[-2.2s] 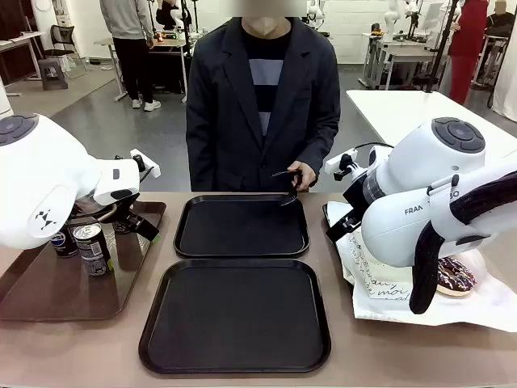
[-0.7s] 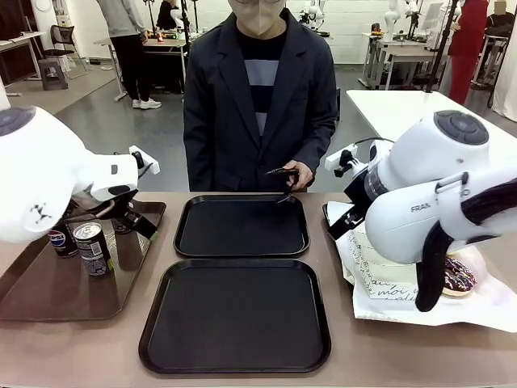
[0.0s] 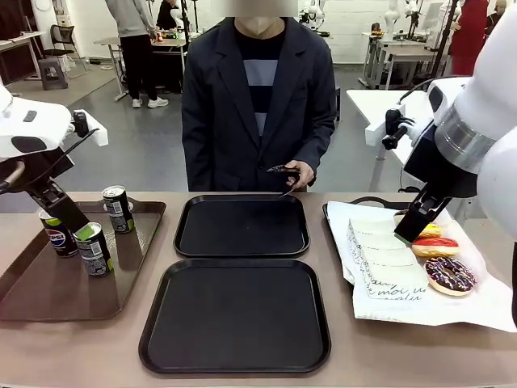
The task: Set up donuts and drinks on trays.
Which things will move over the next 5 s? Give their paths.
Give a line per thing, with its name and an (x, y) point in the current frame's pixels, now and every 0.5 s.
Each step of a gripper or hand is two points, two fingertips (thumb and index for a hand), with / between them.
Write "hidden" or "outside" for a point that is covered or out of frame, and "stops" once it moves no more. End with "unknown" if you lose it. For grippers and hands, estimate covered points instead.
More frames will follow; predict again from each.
chocolate glazed donut: (414, 218) (414, 218) (414, 218) (414, 218) (414, 218) (414, 218) (414, 218) (413, 197) (407, 171) (381, 147) (333, 143)
white paper box with script: (373, 229) (373, 229) (373, 229) (373, 229) (373, 229) (373, 229) (373, 229) (373, 229) (373, 229) (346, 210) (294, 179)
metal tongs: (287, 177) (288, 175) (288, 172) (288, 170) (325, 167) (416, 170) (442, 183) (430, 179) (408, 169) (378, 159) (348, 154)
hand on the left: outside outside outside outside outside outside outside outside (304, 195)/(304, 205) (327, 201)/(325, 214) (276, 170)/(278, 184)
hand on the right: (285, 167)/(291, 187) (288, 165)/(291, 185) (293, 162)/(292, 183) (292, 160)/(292, 183) (325, 159)/(327, 180) (411, 161)/(429, 170) (437, 173)/(455, 184) (426, 170)/(443, 181) (401, 162)/(413, 175) (374, 153)/(377, 172) (353, 148)/(351, 167)
robot's left gripper: (88, 236)/(64, 210) (95, 227)/(69, 210) (23, 165)/(15, 190) outside outside outside outside outside outside (28, 185)/outside (80, 225)/(32, 220)
robot's right gripper: (432, 203)/(402, 237) (427, 203)/(395, 230) outside/(500, 203) outside outside stops

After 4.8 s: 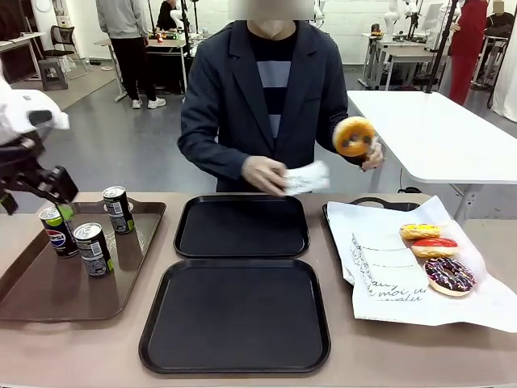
chocolate glazed donut: (354, 137) (303, 154) (251, 171) (258, 202) (287, 303) (285, 314) (284, 320) stops
white paper box with script: (305, 179) (278, 181) (250, 183) (258, 216) (286, 315) (285, 324) (284, 330) stops
black Pepsi can: (93, 250) (93, 250) (93, 250) (93, 250) (93, 250) (93, 250) (92, 250) (88, 254) (85, 262) (86, 266) (86, 266)
metal tongs: (362, 152) (326, 157) (291, 162) (311, 152) (316, 154) (313, 154) (306, 153) (292, 151) (291, 152) (318, 158) (377, 164)
hand on the left: (287, 171)/(288, 185) (261, 169)/(262, 182) (234, 167)/(235, 179) (235, 200)/(239, 217) (259, 294)/(263, 319) (234, 217)/(234, 233) (206, 184)/(203, 191) outside outside outside outside
hand on the right: (368, 145)/(364, 168) (332, 151)/(332, 167) (297, 157)/(301, 165) (305, 154)/(308, 174) (307, 152)/(310, 171) (304, 152)/(305, 173) (298, 151)/(296, 174) (284, 150)/(284, 173) (284, 152)/(286, 175) (314, 157)/(321, 177) (376, 161)/(393, 175)
robot's left gripper: (62, 213)/(12, 209) (88, 225)/(42, 221) (89, 227)/(43, 223) (102, 231)/(58, 229) (109, 237)/(67, 237) (111, 242)/(69, 242) (107, 243)/(80, 244) (99, 243)/(90, 243) (89, 238)/(88, 238) (58, 210)/(56, 210) (58, 224)/(56, 224)

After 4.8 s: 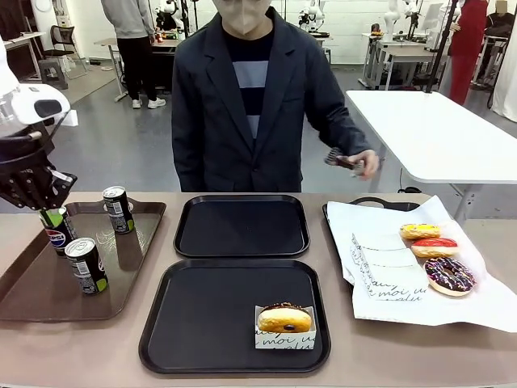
yellow glazed donut: (420, 232) (420, 232) (420, 232) (419, 232) (414, 210) (405, 172) (390, 169) (381, 163) (358, 159) (305, 160) (251, 161)
white paper box with script: (379, 246) (379, 246) (379, 246) (379, 246) (379, 246) (379, 246) (379, 246) (357, 227) (308, 190) (278, 187) (249, 184)
black Pepsi can: (86, 266) (86, 266) (86, 266) (86, 266) (86, 266) (86, 266) (84, 267) (72, 251) (60, 223) (85, 237) (111, 251)
metal tongs: (349, 162) (420, 167) (429, 187) (435, 202) (421, 192) (396, 179) (381, 174) (373, 169) (358, 165) (323, 161) (289, 157)
hand on the left: outside outside outside outside outside (254, 172)/(254, 182) (323, 204)/(322, 216) (339, 212)/(337, 228) (296, 175)/(293, 191) (264, 171)/(263, 187) (233, 167)/(233, 182)
hand on the right: (348, 160)/(362, 177) (417, 162)/(439, 173) (424, 179)/(444, 187) (428, 192)/(447, 197) (411, 183)/(427, 190) (382, 169)/(394, 182) (369, 167)/(379, 180) (364, 164)/(372, 178) (352, 162)/(359, 176) (324, 158)/(330, 169) (296, 154)/(301, 162)
robot's left gripper: (56, 220)/(54, 220) (59, 224)/(56, 224) (80, 227)/(34, 225) (81, 232)/(39, 230) (98, 243)/(57, 241) (100, 260)/(60, 257) (85, 269)/(79, 268) (95, 265)/(69, 263) (73, 214)/(40, 213) (64, 215)/(30, 214) (127, 253)/(98, 247)

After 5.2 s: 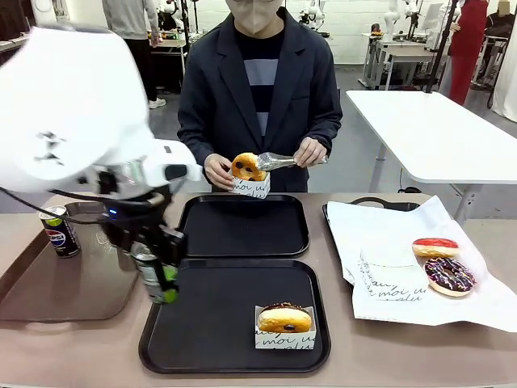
yellow glazed donut: (249, 170) (254, 189) (273, 219) (276, 225) stops
white paper box with script: (249, 184) (257, 199) (274, 228) (278, 234) stops
black Pepsi can: (154, 271) (194, 286) (193, 304) stops
metal tongs: (288, 162) (297, 147) (321, 144) (321, 145) (304, 147) (293, 146) (298, 147) (364, 162) (427, 183) (464, 207) (466, 203)
hand on the left: (232, 166)/(233, 179) (237, 184)/(241, 197) (256, 212)/(261, 227) (228, 178)/(227, 188) outside outside outside outside outside outside outside
hand on the right: (295, 156)/(299, 164) (302, 148)/(301, 167) (316, 144)/(311, 165) (313, 144)/(307, 167) (297, 146)/(292, 169) (288, 146)/(283, 168) (292, 147)/(288, 170) (361, 156)/(368, 176) (426, 171)/(442, 189) (463, 193)/(480, 211) (465, 184)/(482, 198)
robot's left gripper: (169, 275)/(142, 265) (215, 290)/(190, 280) (213, 312)/(178, 294) (211, 310)/(175, 289) (207, 281)/(167, 260) (200, 270)/(158, 249) (188, 238)/(144, 225) (102, 172)/(53, 173) (62, 179)/(9, 183) (68, 179)/(16, 182) (68, 199)/(18, 204)

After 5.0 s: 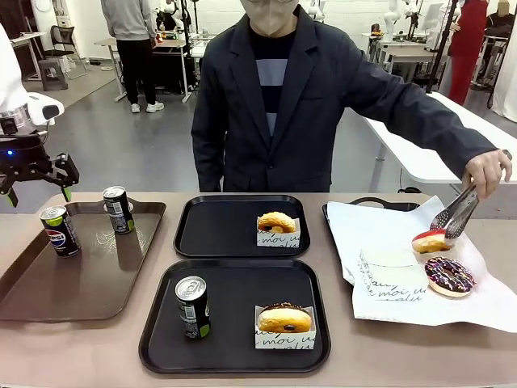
red glazed donut: (434, 241) (410, 194) (385, 180) (384, 169) (375, 163) (349, 156) (311, 155) (273, 153) (249, 158) (255, 174) (272, 192)
white paper box with script: (388, 262) (388, 262) (388, 262) (388, 260) (371, 230) (333, 186) (299, 181) (266, 176) (246, 174) (255, 184) (273, 201)
black Pepsi can: (60, 232) (60, 232) (60, 232) (60, 232) (60, 232) (58, 231) (53, 228) (48, 225) (44, 224) (64, 227) (114, 231)
metal tongs: (466, 203) (414, 185) (385, 177) (380, 172) (372, 167) (355, 162) (330, 157) (306, 152) (289, 147) (302, 144) (334, 144)
hand on the left: outside (232, 171)/(233, 181) (292, 158)/(289, 167) (357, 217)/(351, 229) (352, 216)/(350, 233) (310, 172)/(314, 194) (279, 166)/(283, 185) (249, 160)/(251, 176) (230, 158)/(232, 172) (238, 170)/(241, 182) (256, 191)/(260, 201)
hand on the right: (465, 184)/(482, 198) (410, 175)/(423, 183) (376, 168)/(389, 182) (370, 167)/(382, 180) (365, 164)/(376, 178) (352, 160)/(361, 174) (331, 154)/(338, 166) (310, 148)/(315, 158) (298, 145)/(302, 155) (307, 144)/(310, 159) (323, 141)/(325, 162)
robot's left gripper: (68, 199)/(18, 204) (64, 201)/(18, 209) (73, 216)/(29, 223) (76, 219)/(33, 226) (77, 221)/(36, 229) (68, 227)/(52, 230) (61, 228)/(59, 228) (75, 218)/(49, 222) (64, 216)/(34, 217) (66, 216)/(37, 218) (146, 231)/(121, 227)

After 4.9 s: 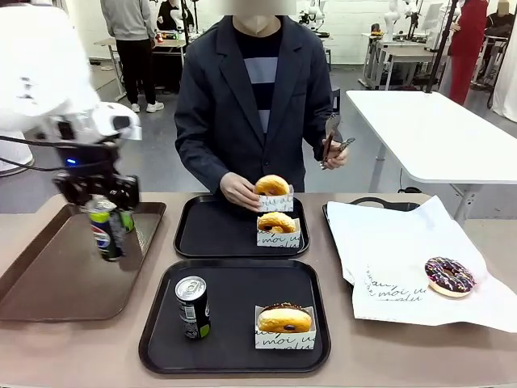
red glazed donut: (271, 190) (274, 198) stops
white paper box with script: (396, 283) (396, 283) (396, 283) (396, 283) (396, 283) (396, 283) (396, 283) (396, 283) (385, 253) (323, 167) (252, 145)
black Pepsi can: (107, 230) (146, 235) (163, 240) (183, 232) (211, 226) stops
metal tongs: (334, 144) (333, 143) (324, 145) (314, 146) (309, 147) (328, 147) (348, 148) (361, 152) (373, 159) (389, 192) (427, 228)
hand on the left: (256, 189)/(260, 199) (257, 196)/(262, 207) (232, 186)/(232, 195) outside outside (274, 159)/(271, 166) (333, 170)/(328, 179) (367, 242)/(359, 251) (374, 253)/(365, 263) (307, 163)/(304, 173) (232, 133)/(238, 144)
hand on the right: (323, 141)/(326, 162) (321, 141)/(324, 161) (312, 143)/(317, 164) (304, 145)/(310, 166) (300, 146)/(305, 167) (316, 145)/(320, 166) (335, 145)/(340, 165) (347, 147)/(350, 167) (356, 152)/(364, 172) (370, 165)/(387, 189) (402, 202)/(424, 213)
robot's left gripper: (127, 224)/(101, 222) (177, 236)/(155, 233) (179, 238)/(156, 234) (198, 226)/(176, 223) (225, 221)/(205, 219) (228, 224)/(205, 222) (225, 215)/(191, 211) (185, 226)/(149, 218) (129, 227)/(90, 224) stops

